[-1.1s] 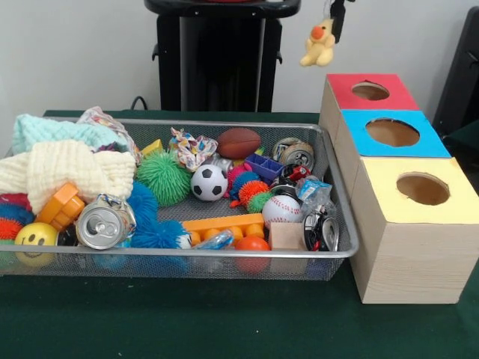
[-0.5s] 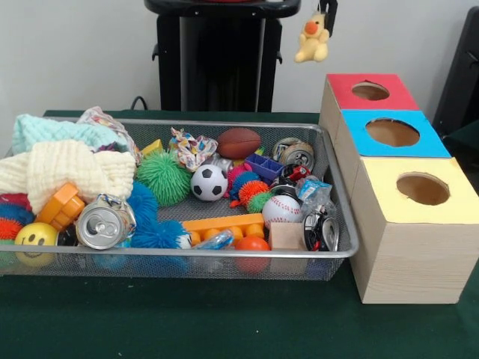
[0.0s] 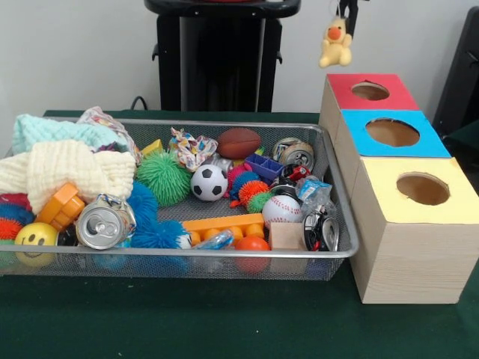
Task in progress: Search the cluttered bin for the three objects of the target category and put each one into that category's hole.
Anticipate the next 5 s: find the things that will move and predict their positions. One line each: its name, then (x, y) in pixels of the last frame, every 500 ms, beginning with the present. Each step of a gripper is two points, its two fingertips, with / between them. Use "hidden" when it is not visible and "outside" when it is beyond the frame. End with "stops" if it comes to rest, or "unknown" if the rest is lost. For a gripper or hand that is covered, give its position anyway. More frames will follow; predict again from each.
yellow plush duck: (336, 44) (361, 47) (381, 45) (382, 53) (377, 70) (373, 79) (368, 82) (368, 82) (370, 82) hidden hidden
gripper: (327, 34)/(327, 34) (348, 39)/(348, 39) (372, 37)/(372, 37) (380, 41)/(380, 41) (375, 55)/(375, 55) (372, 68)/(372, 68) (364, 75)/(364, 75) (364, 75)/(363, 75) (370, 74)/(364, 73) (384, 74)/(362, 69) (384, 74)/(362, 69)

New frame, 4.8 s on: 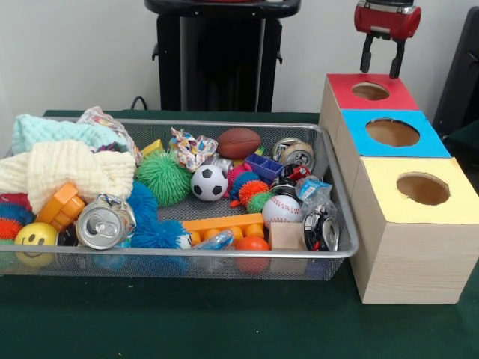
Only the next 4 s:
gripper: (384, 74)/(362, 69) (382, 73)/(361, 69) (379, 73)/(357, 68) (374, 74)/(353, 69) (373, 73)/(352, 69) (369, 72)/(348, 67) (344, 67)/(324, 61) (333, 70)/(312, 64) (322, 73)/(322, 73)

